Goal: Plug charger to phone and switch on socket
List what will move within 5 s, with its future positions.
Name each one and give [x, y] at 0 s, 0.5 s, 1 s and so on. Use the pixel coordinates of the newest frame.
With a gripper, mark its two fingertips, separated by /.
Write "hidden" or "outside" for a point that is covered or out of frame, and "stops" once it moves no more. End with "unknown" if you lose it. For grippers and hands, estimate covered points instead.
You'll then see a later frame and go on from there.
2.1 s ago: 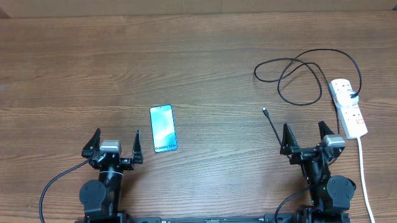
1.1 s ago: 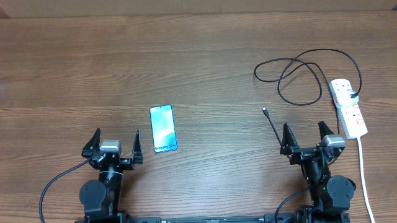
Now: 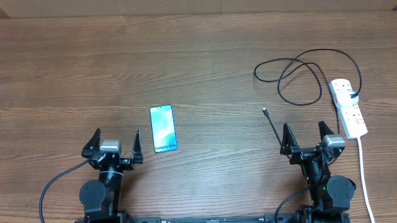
robot's left gripper: [101, 130]/[136, 131] [101, 130]/[136, 131] [100, 130]/[134, 131] [101, 130]/[135, 131] [92, 128]/[130, 129] [88, 102]/[127, 103] [101, 102]/[137, 95] [139, 107]/[171, 102] [138, 124]/[170, 116] [132, 118]/[165, 114] [143, 128]/[172, 125]

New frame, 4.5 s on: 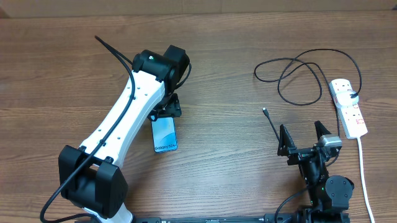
robot's left gripper: [132, 118]/[165, 114] [143, 128]/[172, 125] [150, 131]/[179, 130] [148, 128]/[176, 126] [147, 130]/[176, 127] [146, 130]/[174, 126] [149, 131]/[177, 126] [151, 132]/[178, 127] [151, 133]/[178, 129] [149, 133]/[175, 129] [151, 132]/[172, 128]

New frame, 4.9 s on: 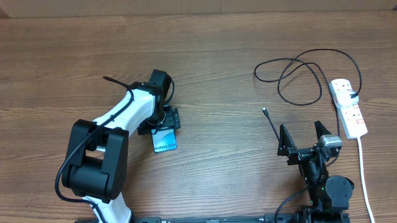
blue-screen Galaxy smartphone: [163, 129] [163, 129] [163, 129] [163, 130] [162, 130] [162, 124] [165, 119] [174, 118] [185, 119] [195, 118] [201, 113]
robot's left gripper: [150, 133]/[173, 128] [153, 132]/[171, 128] [153, 132]/[170, 129] [153, 131]/[171, 128] [152, 134]/[169, 131] [152, 127]/[170, 124] [155, 121]/[174, 117] [165, 123]/[183, 116] [177, 124]/[194, 116] [188, 123]/[204, 112] [193, 117]/[208, 106]
robot's right gripper: [283, 125]/[316, 122] [283, 125]/[316, 122] [283, 125]/[316, 122] [283, 125]/[316, 122] [283, 125]/[316, 122] [283, 125]/[316, 122] [283, 125]/[316, 122] [283, 125]/[316, 122] [283, 125]/[316, 122] [279, 127]/[309, 122] [260, 144]/[267, 138]

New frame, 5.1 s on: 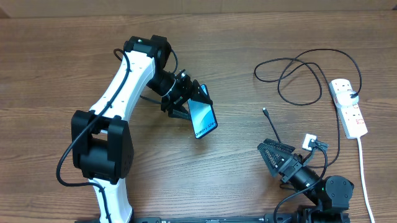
blue-screen Galaxy smartphone: [202, 111] [208, 108] [208, 108] [206, 106] [204, 105] [205, 103] [205, 103] [205, 101] [208, 98] [210, 93] [213, 91]
robot's left gripper: [195, 116]/[209, 105] [202, 113]/[215, 100] [203, 113]/[215, 99] [200, 110]/[213, 98] [197, 110]/[210, 99] [197, 107]/[211, 96] [197, 107]/[211, 96] [197, 107]/[211, 95] [201, 103]/[214, 90] [204, 97]/[215, 83] [204, 96]/[216, 81]
robot's right gripper: [259, 145]/[266, 140] [259, 145]/[265, 141] [259, 145]/[265, 141] [257, 147]/[266, 139] [255, 141]/[267, 139] [237, 147]/[250, 140] [232, 131]/[249, 126] [226, 133]/[245, 126] [216, 113]/[237, 111] [211, 103]/[230, 100] [210, 97]/[226, 95]

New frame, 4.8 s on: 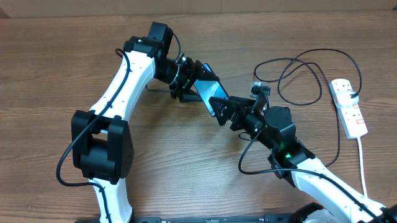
blue-screen Galaxy smartphone: [211, 90] [216, 92] [219, 93] [220, 94] [219, 94] [219, 94] [219, 95] [219, 95] [214, 99] [204, 111] [196, 121]
robot's left gripper: [204, 96]/[216, 82] [206, 97]/[217, 82] [213, 101]/[225, 87] [212, 100]/[225, 87] [212, 100]/[224, 87] [209, 100]/[222, 86] [210, 99]/[224, 87] [213, 98]/[225, 86] [189, 92]/[203, 75] [145, 103]/[158, 88] [132, 95]/[147, 85]
robot's right gripper: [212, 98]/[231, 97] [207, 99]/[222, 98] [210, 98]/[221, 97] [211, 99]/[221, 99] [214, 100]/[220, 100] [214, 100]/[219, 100] [219, 104]/[220, 104] [221, 104]/[221, 104] [218, 108]/[218, 108] [207, 121]/[207, 121] [201, 130]/[201, 130]

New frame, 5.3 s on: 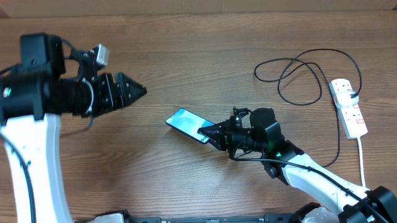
blue-screen Galaxy smartphone: [191, 126] [191, 126] [190, 125] [188, 118] [183, 123] [177, 126] [176, 127] stops
robot's left gripper: [124, 100]/[142, 92] [120, 138]/[147, 128] [153, 156]/[162, 135] [162, 154]/[164, 134] [163, 144]/[164, 125] [168, 139]/[169, 124] [166, 133]/[167, 122] [168, 134]/[169, 122] [171, 130]/[171, 121] stops
robot's right gripper: [200, 132]/[200, 132] [200, 132]/[200, 132] [200, 132]/[200, 132] [198, 126]/[198, 126] [192, 131]/[192, 131] [187, 131]/[187, 131] [185, 134]/[185, 134] stops

